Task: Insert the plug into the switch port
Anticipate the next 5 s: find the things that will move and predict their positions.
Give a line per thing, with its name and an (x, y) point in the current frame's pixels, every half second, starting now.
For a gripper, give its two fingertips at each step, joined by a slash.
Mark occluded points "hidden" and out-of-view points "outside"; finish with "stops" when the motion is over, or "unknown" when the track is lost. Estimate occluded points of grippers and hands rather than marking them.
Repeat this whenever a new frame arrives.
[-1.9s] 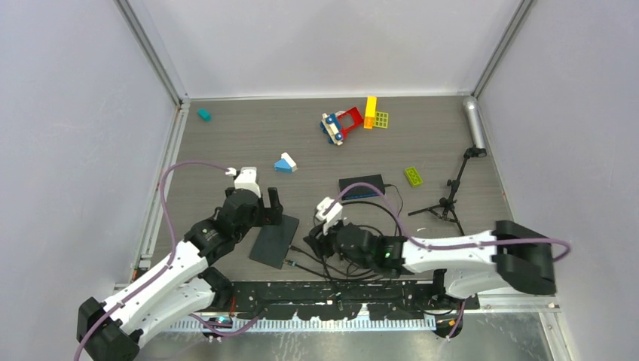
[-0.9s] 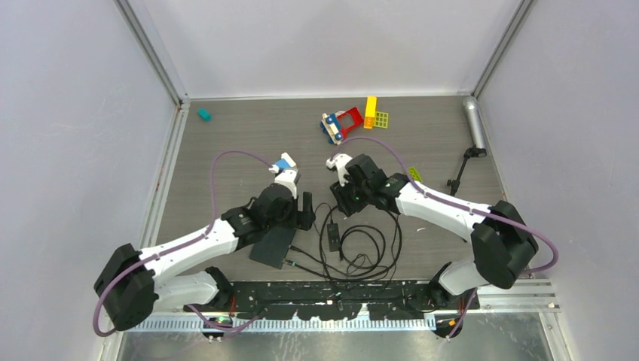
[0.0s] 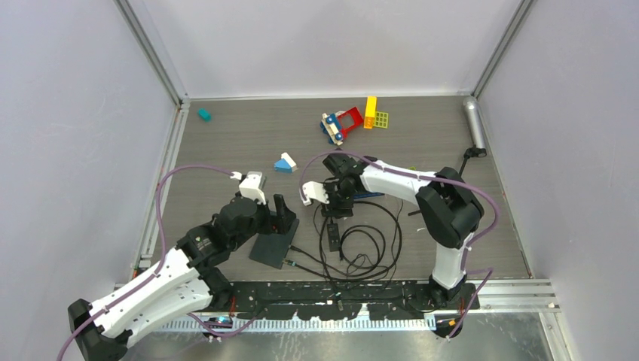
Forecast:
flat dark grey box: (275, 240) (275, 240) (274, 239) (282, 220) (285, 213) stops
black ethernet cable with plug: (349, 245) (352, 244) (356, 236) (364, 209) (361, 197) (359, 195) (361, 197) (366, 200) (371, 203) (371, 207) (372, 212)
small black power adapter: (333, 236) (333, 236) (333, 236) (341, 213) (343, 206) (343, 206) (343, 206) (343, 206) (343, 206) hidden hidden
coiled black cable: (357, 248) (357, 248) (357, 246) (364, 219) (366, 211) stops
robot's left gripper: (270, 210)/(294, 213) (269, 211)/(294, 214) (269, 211)/(293, 214) (275, 194)/(300, 199) (278, 183)/(304, 190) (275, 180)/(301, 194) (302, 193)/(306, 197) (311, 204)/(312, 205) (316, 220)/(316, 221) (312, 222)/(313, 224) (297, 207)/(305, 231)
robot's right gripper: (337, 217)/(333, 201) (333, 209)/(332, 207) (352, 189)/(352, 189) (380, 150)/(380, 150) (352, 153)/(352, 153) (368, 164)/(368, 164) (383, 166)/(383, 166) (358, 207)/(368, 180) (328, 233)/(322, 206) (322, 208)/(320, 196) (338, 206)/(338, 205)

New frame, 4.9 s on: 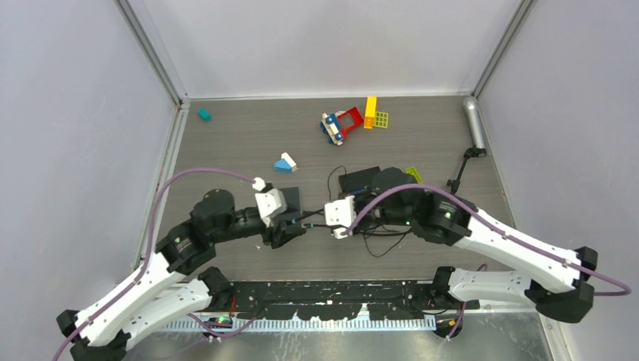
black ethernet cable with plug: (371, 211) (373, 213) (373, 213) (373, 211) (374, 212) (376, 214) (376, 218) (377, 222) (377, 220) (397, 213) (407, 211)
robot's left gripper: (300, 210)/(306, 230) (287, 203)/(295, 228) (295, 202)/(300, 227) (299, 198)/(303, 212) (302, 206)/(303, 208) (306, 227)/(307, 230) (309, 238)/(308, 241) (309, 238)/(309, 241) (304, 205)/(312, 245) (305, 175)/(331, 189) (362, 162)/(372, 185)
robot's right gripper: (333, 206)/(333, 205) (355, 199)/(355, 199) (354, 196)/(354, 196) (351, 194)/(351, 193) (350, 200)/(353, 189) (340, 246)/(335, 218) (328, 243)/(326, 227) (325, 239)/(324, 229) (328, 219)/(328, 218) (403, 158)/(403, 158) (416, 167)/(417, 167)

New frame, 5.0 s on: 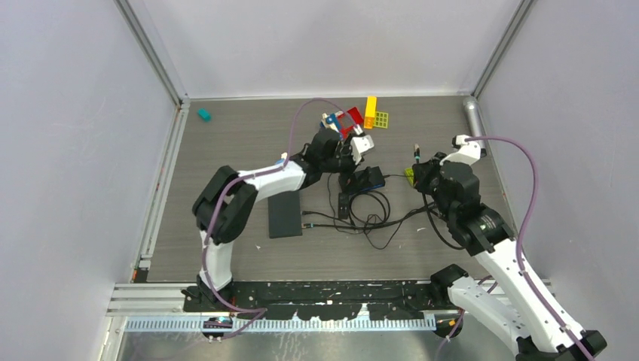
black network switch with blue ports: (361, 180) (361, 180) (361, 179) (360, 179) (350, 167) (334, 167) (304, 205) hidden (298, 242) (302, 234) (310, 247)
flat dark grey box: (285, 212) (285, 212) (285, 212) (285, 212) (285, 212) (285, 212) (285, 212) (283, 209) (279, 196) (275, 182) (275, 182)
black ethernet cable with plug: (407, 211) (407, 213) (406, 215) (405, 216) (404, 214) (403, 210) (400, 210) (401, 217) (398, 213) (387, 211) (379, 206)
small black power adapter: (343, 206) (343, 206) (343, 206) (343, 206) (342, 206) (340, 206) (336, 204) (335, 202) (331, 192) (327, 180) (327, 180)
coiled black cable: (366, 211) (366, 211) (366, 211) (366, 211) (365, 208) (362, 203) (358, 200) (358, 201) (354, 196) (350, 189) (349, 187)
robot's left gripper: (363, 160)/(373, 184) (370, 160)/(377, 183) (368, 167)/(374, 191) (368, 164)/(373, 182) (368, 155)/(376, 170) (330, 146)/(347, 158) (305, 225)/(326, 229) (300, 253)/(322, 255) (286, 225)/(307, 225) (299, 223)/(318, 226) (303, 233)/(322, 237)
robot's right gripper: (417, 167)/(417, 167) (419, 176)/(419, 176) (417, 180)/(418, 180) (416, 183)/(416, 183) (416, 182)/(417, 183) (420, 182)/(420, 182) (408, 185)/(408, 185) (404, 189)/(404, 189) (404, 189)/(404, 189) (373, 188)/(374, 188) (356, 212)/(357, 212)

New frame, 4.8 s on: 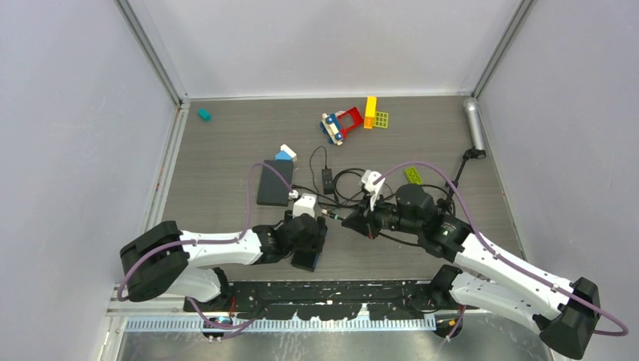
black network switch with blue ports: (310, 247) (310, 245) (296, 250) (296, 252) (296, 252) (297, 251) (298, 251) (299, 250) stops
black ethernet cable with plug: (379, 213) (379, 190) (384, 217) (386, 220) (385, 234) (383, 240) stops
robot's left gripper: (303, 233)/(322, 237) (304, 232)/(323, 235) (289, 238)/(308, 239) (284, 235)/(308, 237) (274, 246)/(299, 246) (282, 250)/(299, 250) (286, 251)/(298, 251) (288, 249)/(300, 249) stops
robot's right gripper: (344, 220)/(345, 220) (362, 156)/(362, 156) (346, 228)/(346, 228) (348, 235)/(348, 235) (336, 266)/(336, 265) (334, 271)/(334, 270) (325, 271)/(326, 271) (325, 271)/(326, 271) (326, 271)/(326, 271) (330, 265)/(330, 265) (327, 272)/(327, 271)

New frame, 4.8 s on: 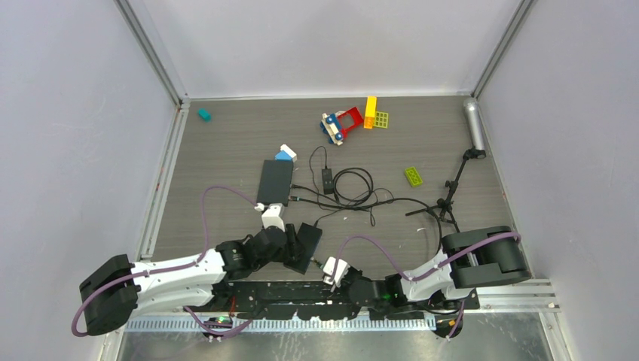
black network switch with blue ports: (304, 248) (304, 248) (305, 247) (305, 243) (308, 242) (308, 238) (309, 237) (311, 237) (311, 242) (309, 248) (309, 249)
robot's left gripper: (292, 247)/(303, 247) (292, 247)/(304, 247) (293, 246)/(304, 246) (294, 243)/(305, 244) (298, 242)/(310, 244) (296, 236)/(308, 238) (298, 237)/(309, 239) (299, 235)/(310, 235) (294, 253)/(312, 256) (283, 254)/(304, 257) (294, 253)/(310, 256)
robot's right gripper: (327, 270)/(327, 270) (328, 270)/(328, 269) (330, 266)/(330, 266) (329, 263)/(330, 263) (332, 259)/(332, 259) (326, 256)/(327, 256) (331, 253)/(332, 252) (331, 252)/(331, 251) (335, 262)/(335, 262) (331, 268)/(335, 258) (325, 265)/(327, 258)

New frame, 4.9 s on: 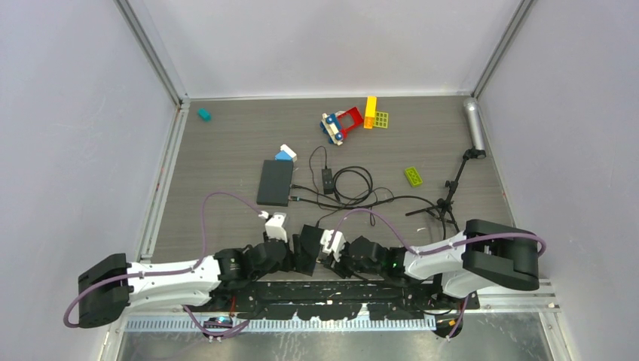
robot's left gripper: (293, 253)/(310, 255) (298, 250)/(311, 252) (301, 240)/(314, 242) (305, 240)/(318, 242) (291, 243)/(315, 247) (265, 223)/(292, 224) (262, 210)/(289, 210) (262, 215)/(288, 216) stops
robot's right gripper: (325, 265)/(328, 257) (324, 262)/(325, 259) (324, 255)/(325, 252) (328, 252)/(329, 250) (332, 262)/(332, 259) (319, 216)/(327, 204) (366, 170)/(379, 170) (361, 165)/(371, 165) (332, 167)/(342, 167) (331, 170)/(343, 171) (340, 170)/(340, 170)

